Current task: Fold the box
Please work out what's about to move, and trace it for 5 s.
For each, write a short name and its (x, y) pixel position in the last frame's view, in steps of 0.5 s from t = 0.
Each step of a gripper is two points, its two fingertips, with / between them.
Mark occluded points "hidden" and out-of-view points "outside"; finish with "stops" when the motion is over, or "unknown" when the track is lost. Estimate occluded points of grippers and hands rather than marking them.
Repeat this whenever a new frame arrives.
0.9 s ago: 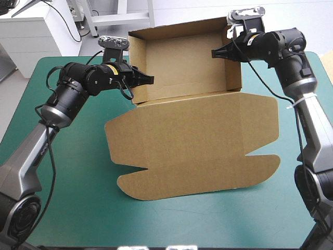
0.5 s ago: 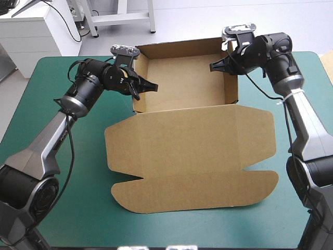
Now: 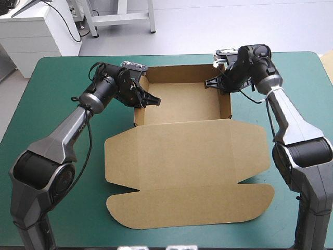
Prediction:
brown cardboard box with lid: (187, 154) (187, 160) (188, 161) (188, 161) (188, 161) (188, 161) (188, 161) (186, 160) (187, 157) (190, 155) (190, 156)
left gripper: (140, 103)/(144, 104) (142, 109)/(146, 109) (128, 100)/(146, 104) (111, 80)/(137, 86) (86, 86)/(112, 94) (71, 143)/(88, 159) (63, 166)/(75, 188) (59, 167)/(71, 191) stops
right gripper: (221, 92)/(225, 92) (219, 102)/(223, 102) (210, 104)/(228, 103) (210, 90)/(235, 87) (214, 86)/(239, 82) (214, 92)/(239, 88) (208, 108)/(230, 104) (213, 109)/(221, 108) (215, 106)/(220, 105) (212, 102)/(224, 100) (207, 102)/(229, 98)

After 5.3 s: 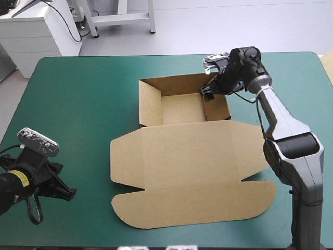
brown cardboard box with lid: (190, 156) (199, 162) (223, 158) (281, 141) (285, 142) (290, 142) (294, 143) stops
left gripper: (59, 167)/(71, 191) (59, 167)/(71, 191) (59, 167)/(71, 191) (59, 167)/(71, 191) (60, 167)/(72, 190) (60, 167)/(72, 190) (61, 167)/(73, 190) (65, 172)/(75, 194) (62, 188)/(70, 213) (71, 200)/(78, 224) (78, 209)/(85, 232)
right gripper: (207, 101)/(228, 96) (217, 100)/(221, 98) (234, 94)/(238, 92) (323, 87)/(327, 87) (326, 76)/(329, 77) (330, 66)/(331, 68) (332, 55)/(332, 58) (264, 83)/(286, 74) (248, 141)/(259, 123) (253, 195)/(260, 170) (256, 225)/(262, 195)

